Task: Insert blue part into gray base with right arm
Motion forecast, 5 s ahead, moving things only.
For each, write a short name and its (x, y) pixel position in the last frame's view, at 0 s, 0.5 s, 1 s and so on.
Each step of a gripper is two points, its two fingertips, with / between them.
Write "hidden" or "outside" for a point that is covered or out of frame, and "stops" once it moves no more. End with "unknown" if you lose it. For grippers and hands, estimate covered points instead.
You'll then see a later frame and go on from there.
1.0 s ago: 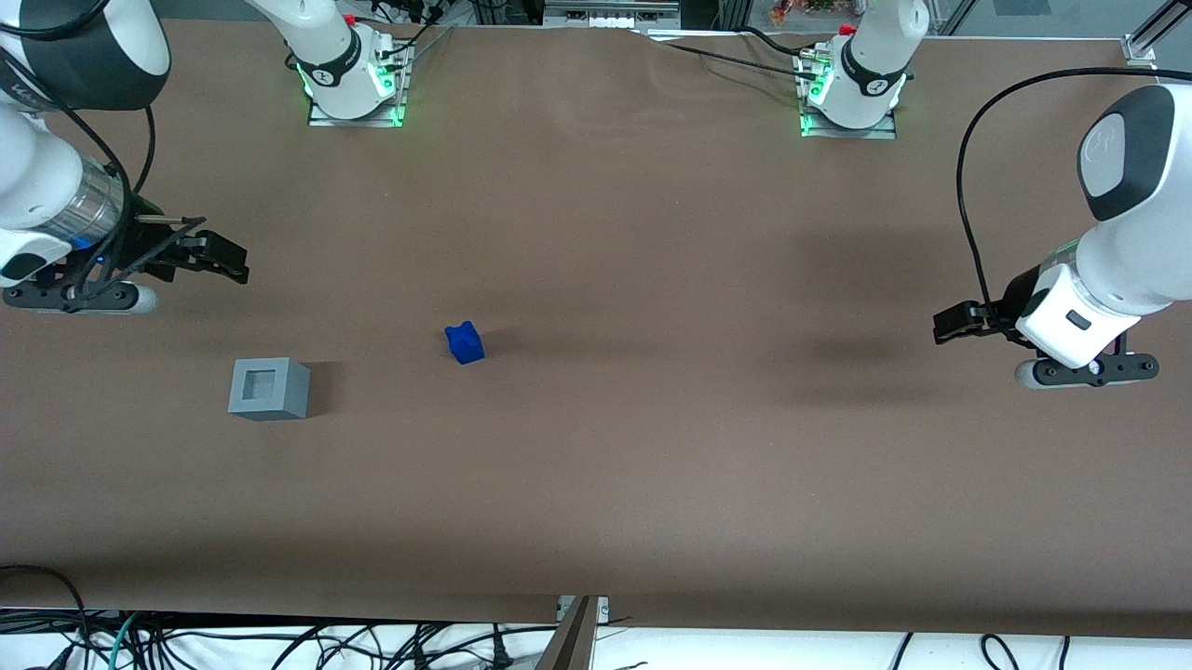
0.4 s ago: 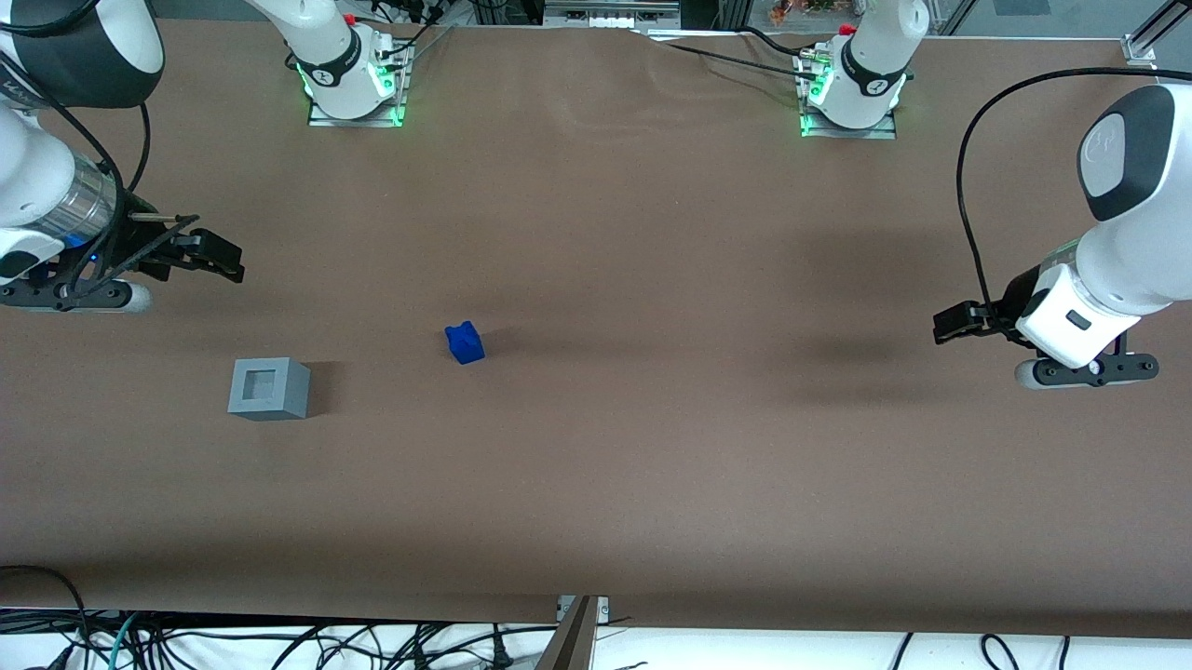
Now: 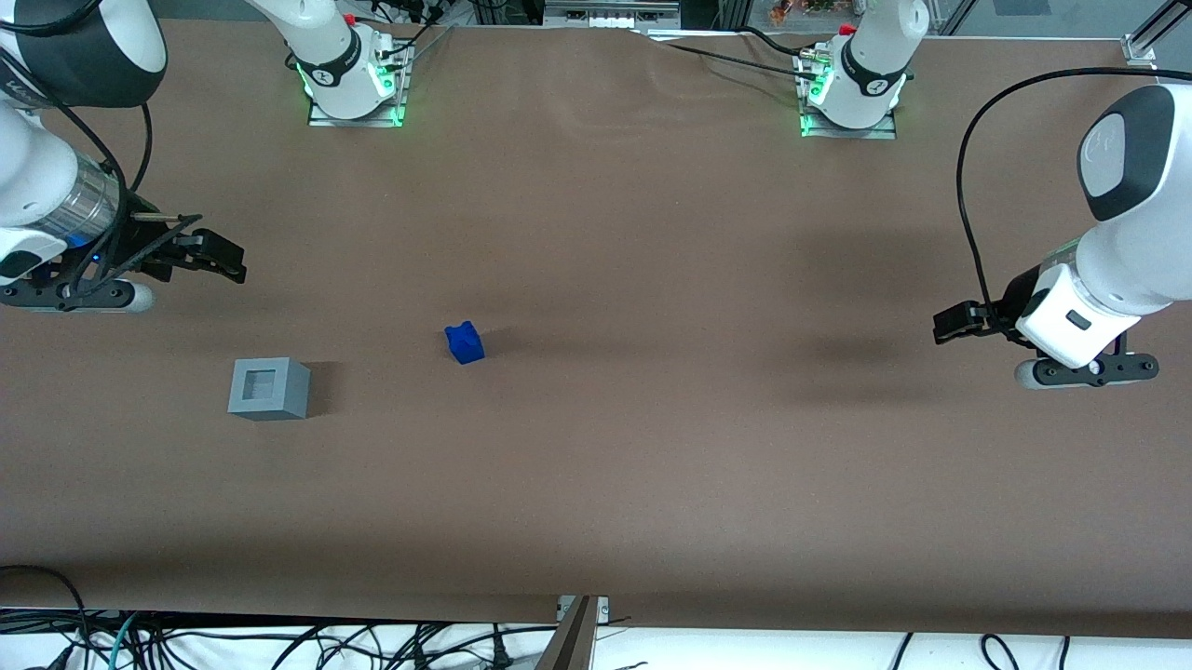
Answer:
blue part: (464, 342) (464, 342) (464, 342) (464, 342) (464, 342) (464, 342) (464, 342) (464, 342) (464, 342) (461, 344) (423, 357)
gripper: (172, 276)/(240, 276) (175, 276)/(243, 276) (197, 278)/(266, 276) (196, 278)/(264, 276) (212, 276)/(280, 272) (261, 288)/(323, 287) (398, 305)/(451, 304) (428, 330)/(478, 325) (432, 337)/(480, 331) (443, 340)/(477, 336) (408, 351)/(436, 349)

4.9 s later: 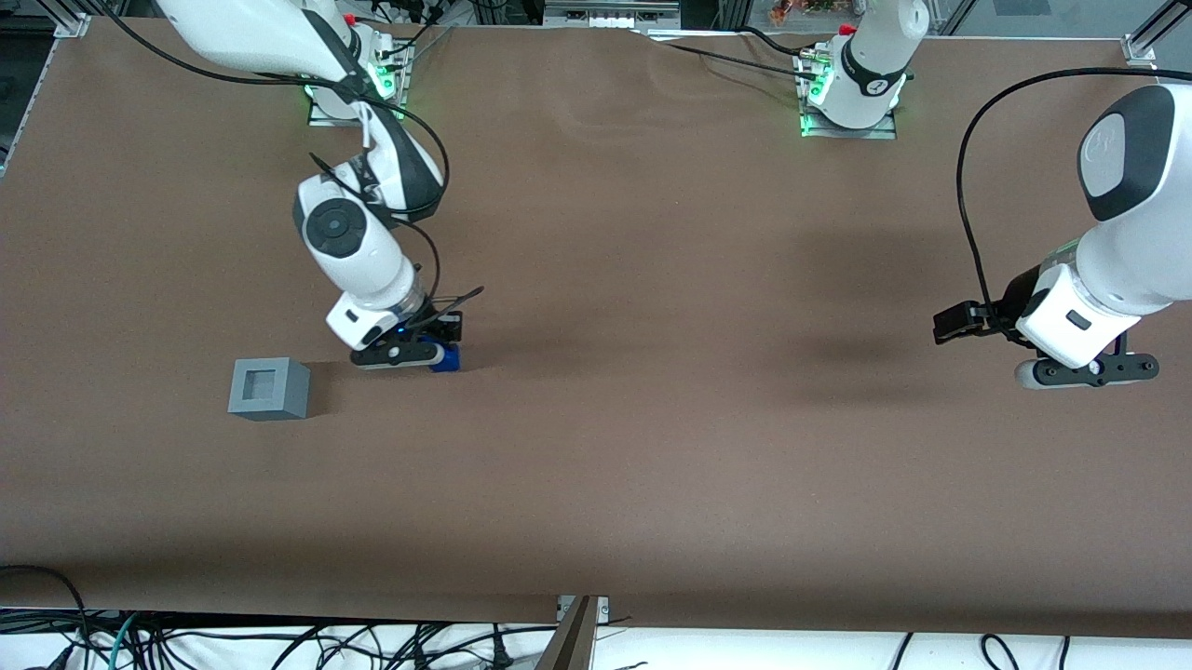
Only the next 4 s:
blue part: (441, 354) (285, 381) (227, 385) (242, 384) stops
gripper: (420, 349)/(447, 347) (264, 374)/(295, 374) (199, 381)/(228, 381) (217, 381)/(246, 381) (223, 380)/(251, 379) (226, 382)/(253, 382) (204, 387)/(257, 387) (173, 364)/(234, 360) (146, 286)/(214, 281)

